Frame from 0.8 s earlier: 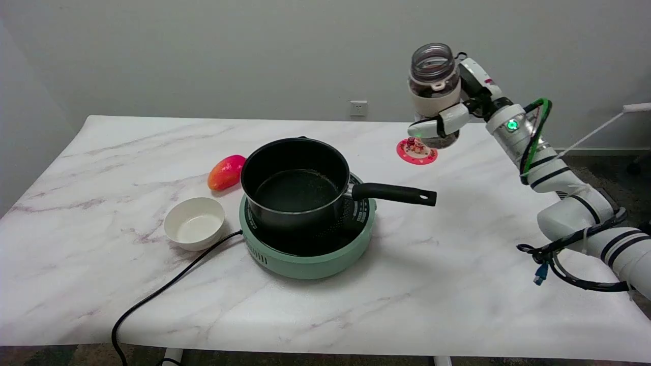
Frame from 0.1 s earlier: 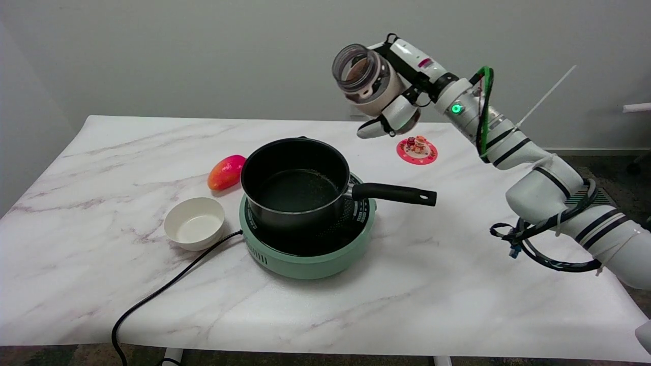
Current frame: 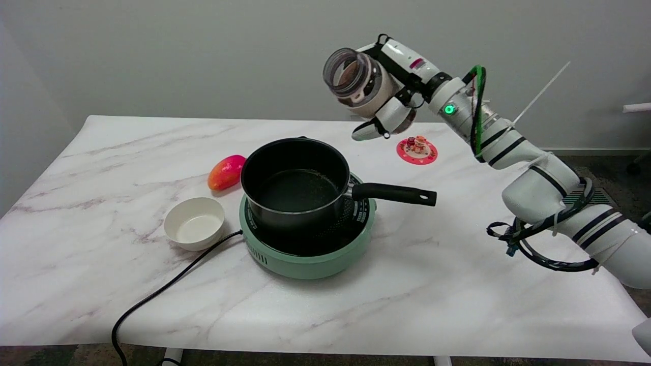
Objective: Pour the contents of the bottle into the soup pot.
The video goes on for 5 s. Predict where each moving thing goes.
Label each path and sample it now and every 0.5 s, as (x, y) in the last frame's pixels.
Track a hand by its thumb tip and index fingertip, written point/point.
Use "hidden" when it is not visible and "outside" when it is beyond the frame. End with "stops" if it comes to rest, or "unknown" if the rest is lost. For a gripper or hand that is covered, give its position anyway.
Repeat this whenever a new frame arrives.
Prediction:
clear bottle with beige sleeve: (369, 91) (344, 108) (344, 118) (347, 126) (354, 118) (351, 105) (346, 92) (344, 83) (344, 79) stops
white robot hand: (354, 135)/(352, 75) (339, 153)/(318, 89) (345, 158)/(318, 102) (353, 163)/(319, 113) (361, 154)/(322, 110) (359, 139)/(315, 98) (356, 126)/(308, 89) (355, 117)/(305, 83) (355, 112)/(303, 81) (356, 107)/(304, 78) (357, 105)/(304, 76)

